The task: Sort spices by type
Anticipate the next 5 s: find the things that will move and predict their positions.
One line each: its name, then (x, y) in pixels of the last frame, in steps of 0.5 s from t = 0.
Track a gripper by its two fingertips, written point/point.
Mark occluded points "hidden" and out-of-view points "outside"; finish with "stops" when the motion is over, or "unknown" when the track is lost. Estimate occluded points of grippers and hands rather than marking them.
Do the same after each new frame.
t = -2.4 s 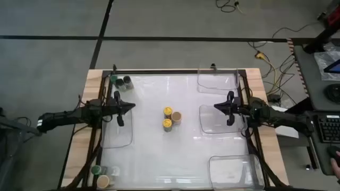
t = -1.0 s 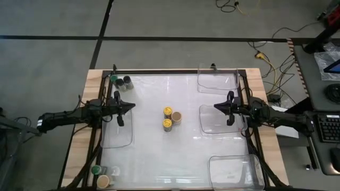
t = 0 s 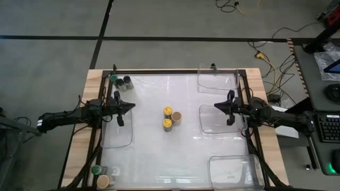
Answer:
robot's right gripper: (213, 106)/(213, 106) (213, 105)/(213, 105) (216, 104)/(216, 104) (201, 121)/(201, 119) (186, 132)/(185, 124) (172, 140)/(170, 127) (166, 134)/(163, 123) (168, 129)/(164, 118) stops

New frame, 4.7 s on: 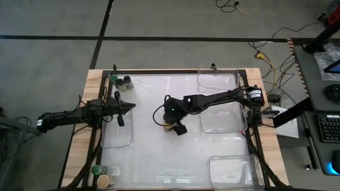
yellow-lidded spice jar: (167, 125) (167, 126) (168, 129) (168, 132) (180, 130) (200, 125) (212, 122) (209, 125) stops
robot's right gripper: (168, 130)/(164, 120) (169, 129)/(165, 120) (168, 127)/(165, 120) (166, 131)/(163, 124) (188, 130)/(185, 121) (210, 121)/(210, 112) (212, 124)/(212, 116) (210, 127)/(209, 119) (210, 129)/(208, 121) (210, 130)/(208, 120) (208, 130)/(206, 118)

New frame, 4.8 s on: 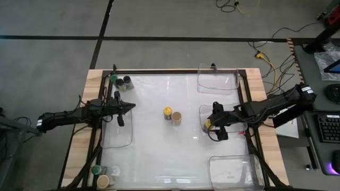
yellow-lidded spice jar: (168, 113) (168, 113) hidden hidden hidden hidden hidden hidden hidden (189, 125) (206, 126)
robot's right gripper: (209, 130)/(207, 119) (202, 128)/(201, 115) (181, 123)/(183, 110) (164, 116)/(172, 108) (162, 111)/(171, 104) (163, 111)/(172, 106) (164, 112)/(171, 108) (163, 112)/(168, 107) (162, 122)/(163, 114) (197, 128)/(196, 119) (224, 123)/(222, 114)

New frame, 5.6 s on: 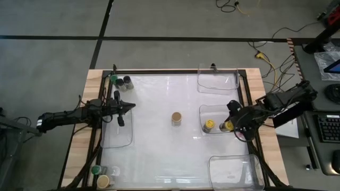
yellow-lidded spice jar: (226, 126) (222, 127) (220, 126) (219, 127) (218, 128) stops
robot's right gripper: (230, 131)/(226, 123) (226, 132)/(221, 125) (225, 131)/(219, 124) (223, 132)/(217, 125) (222, 131)/(217, 125) (221, 132)/(216, 125) (221, 132)/(216, 125) (221, 132)/(215, 125) (220, 132)/(215, 125) (220, 132)/(214, 123) (219, 131)/(214, 123)

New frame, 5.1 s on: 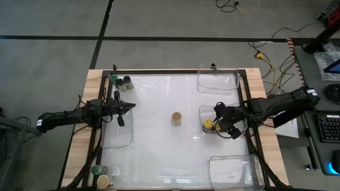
robot's right gripper: (219, 131)/(213, 123) (218, 130)/(213, 121) (218, 129)/(213, 121) (216, 130)/(211, 118) (204, 131)/(200, 118) (181, 124)/(183, 112) (177, 118)/(181, 106) (174, 114)/(180, 102) (173, 113)/(180, 103) (172, 118)/(180, 108) (173, 119)/(180, 108)

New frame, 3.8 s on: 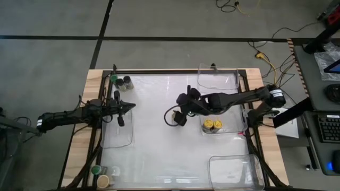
robot's right gripper: (174, 110)/(180, 100) (172, 119)/(180, 109) (172, 119)/(180, 108) (173, 120)/(180, 110) (172, 123)/(179, 112) (172, 122)/(179, 112) (173, 120)/(178, 113) (172, 131)/(173, 122) (183, 153)/(177, 145) (195, 168)/(186, 161) (202, 172)/(192, 166)

